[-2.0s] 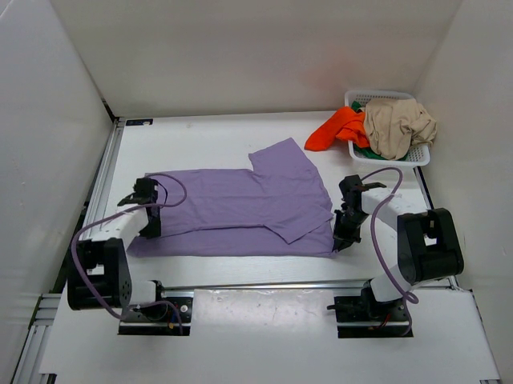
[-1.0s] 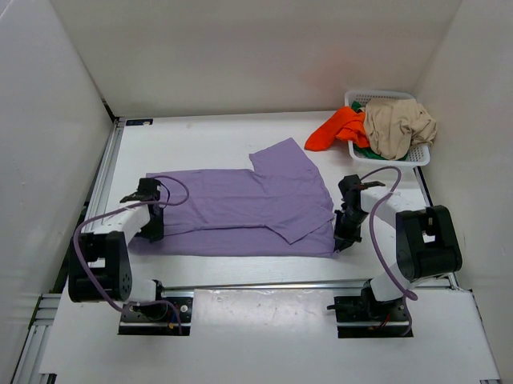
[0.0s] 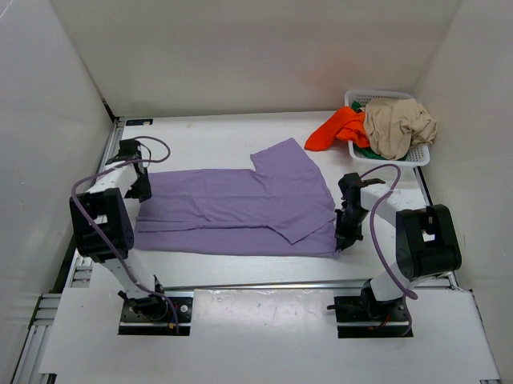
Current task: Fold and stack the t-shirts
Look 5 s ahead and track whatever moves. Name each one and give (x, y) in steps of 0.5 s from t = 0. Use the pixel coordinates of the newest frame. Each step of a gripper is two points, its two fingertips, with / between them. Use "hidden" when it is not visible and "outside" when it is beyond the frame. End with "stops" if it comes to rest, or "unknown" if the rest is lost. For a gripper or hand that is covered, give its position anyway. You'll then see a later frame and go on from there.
purple t-shirt: (245, 207) (245, 207) (245, 207) (245, 207) (245, 207) (245, 208) (245, 212) (243, 225) stops
robot's left gripper: (115, 203)/(139, 201) (114, 202)/(139, 199) (238, 185)/(257, 200) (281, 224)/(291, 239) (144, 200)/(171, 202) (123, 248)/(148, 238) (141, 250)/(142, 249) (128, 278)/(137, 274) (93, 230)/(118, 218) (119, 199)/(142, 191) (127, 196)/(149, 189)
robot's right gripper: (338, 251)/(338, 251) (339, 251)/(339, 252) (333, 246)/(341, 248) (335, 252)/(338, 254) (330, 247)/(341, 254) (328, 252)/(336, 258) (334, 258)/(334, 258) (337, 260)/(345, 269) (315, 183)/(339, 192) (284, 151)/(301, 160) (281, 152)/(285, 155)

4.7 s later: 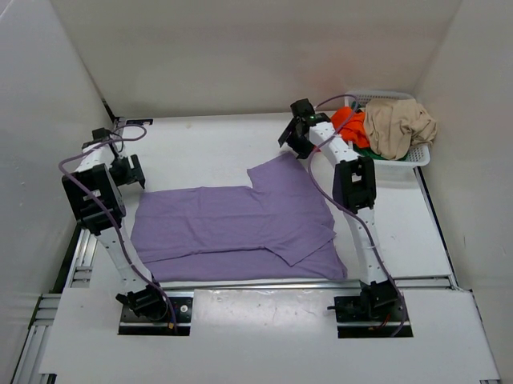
purple t-shirt: (243, 227) (242, 228) (242, 229) (242, 228) (241, 231) (238, 241) (237, 244) stops
robot's left gripper: (122, 195)/(144, 187) (129, 196)/(148, 189) (133, 197)/(153, 190) (143, 197)/(152, 193) (145, 201)/(146, 200) (142, 208)/(143, 208) (137, 219)/(138, 219) (138, 232)/(140, 232) (134, 236)/(136, 235) (118, 238)/(139, 236) (145, 225)/(163, 228)
robot's right gripper: (282, 145)/(297, 156) (282, 155)/(282, 155) (283, 165)/(283, 165) (286, 158)/(286, 158) (303, 173)/(303, 173) (325, 210)/(325, 210) (329, 219)/(329, 219) (328, 235)/(328, 235) (326, 239)/(326, 239) stops

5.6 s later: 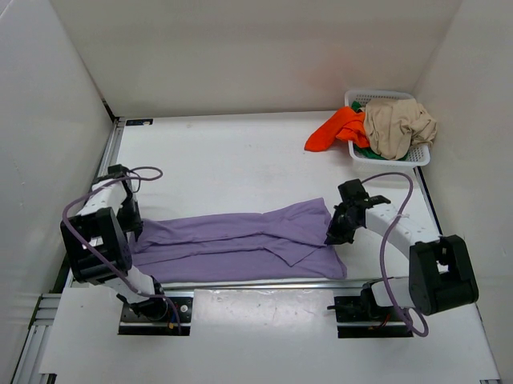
robot's left gripper: (127, 241)/(137, 239) (142, 252)/(146, 251) (131, 238)/(133, 238) (120, 257)/(138, 254) (182, 176)/(195, 180) (272, 218)/(280, 224) (280, 219)/(287, 224) (280, 219)/(285, 222) (281, 219)/(281, 220) (278, 211)/(279, 212) (268, 224)/(269, 224)

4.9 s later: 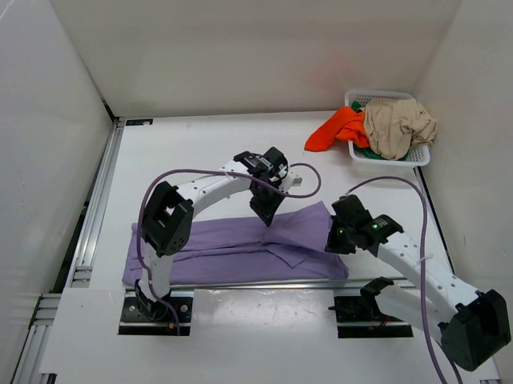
purple t-shirt: (239, 249) (239, 249) (239, 249) (239, 249) (239, 249) (238, 248) (224, 229) (212, 211) (212, 211) (212, 203) (212, 198)
robot's left gripper: (268, 223)/(269, 224) (265, 221)/(266, 222) (263, 215)/(263, 216) (254, 213)/(263, 220) (202, 195)/(216, 201) (134, 239)/(149, 239) (120, 237)/(137, 233) (108, 237)/(129, 228) (111, 247)/(131, 237) (108, 242)/(129, 232) (126, 228)/(147, 221)
robot's right gripper: (327, 248)/(327, 248) (325, 232)/(325, 232) (323, 221)/(323, 221) (320, 215)/(332, 218) (335, 226)/(336, 227) (331, 262)/(332, 262) (310, 208)/(310, 208) (289, 155)/(290, 155) (281, 173)/(281, 173) (266, 146)/(266, 146) (274, 120)/(279, 127)

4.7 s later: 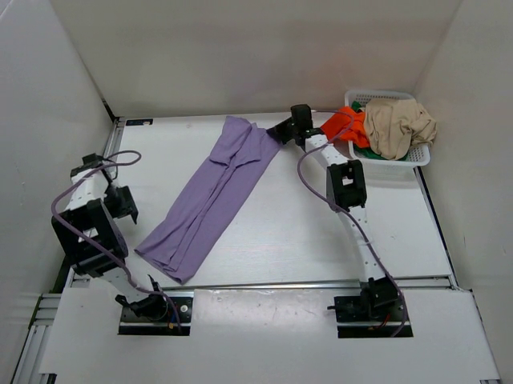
purple t-shirt: (212, 198) (212, 198) (212, 198) (212, 198) (213, 198) (237, 203) (246, 205) stops
robot's left gripper: (115, 231)/(136, 223) (125, 234)/(147, 227) (102, 231)/(128, 221) (71, 246)/(104, 229) (83, 240)/(115, 225) (119, 210)/(149, 205) (209, 199)/(231, 214) (204, 265)/(222, 275) (213, 277)/(216, 279) (214, 280)/(215, 280) (211, 282)/(212, 282)
robot's right gripper: (269, 128)/(269, 129) (268, 127)/(278, 134) (252, 224)/(267, 228) (194, 267)/(210, 275) (181, 265)/(184, 269) (261, 270)/(261, 270) (281, 274)/(288, 275) (272, 255)/(272, 255) (262, 265)/(262, 265) (243, 275)/(243, 275) (248, 271)/(258, 270)

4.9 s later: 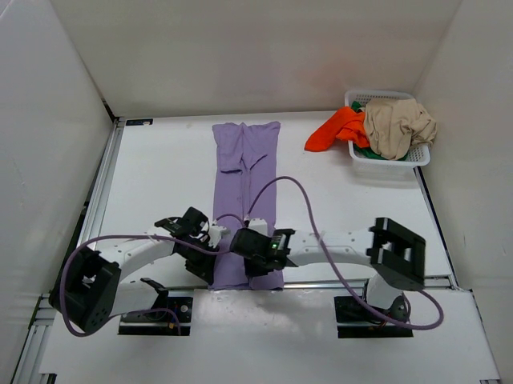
purple t-shirt: (246, 206) (245, 206) (245, 200) (245, 191) (245, 176) (245, 173) stops
robot's left gripper: (211, 281)/(212, 282) (210, 282)/(211, 282) (209, 281)/(210, 282) (214, 245)/(215, 245) (206, 187)/(207, 187) (212, 176)/(213, 175) (206, 156)/(211, 156) (244, 177)/(247, 178) (240, 184)/(242, 185) (248, 187)/(250, 189) (244, 160)/(248, 162)
robot's right gripper: (247, 273)/(250, 273) (271, 285)/(289, 286) (274, 285)/(276, 285) (273, 251)/(273, 251) (275, 193)/(275, 193) (276, 177)/(276, 177) (279, 165)/(287, 167) (263, 202)/(263, 202) (259, 212)/(259, 212) (259, 212)/(259, 212) (261, 219)/(261, 219)

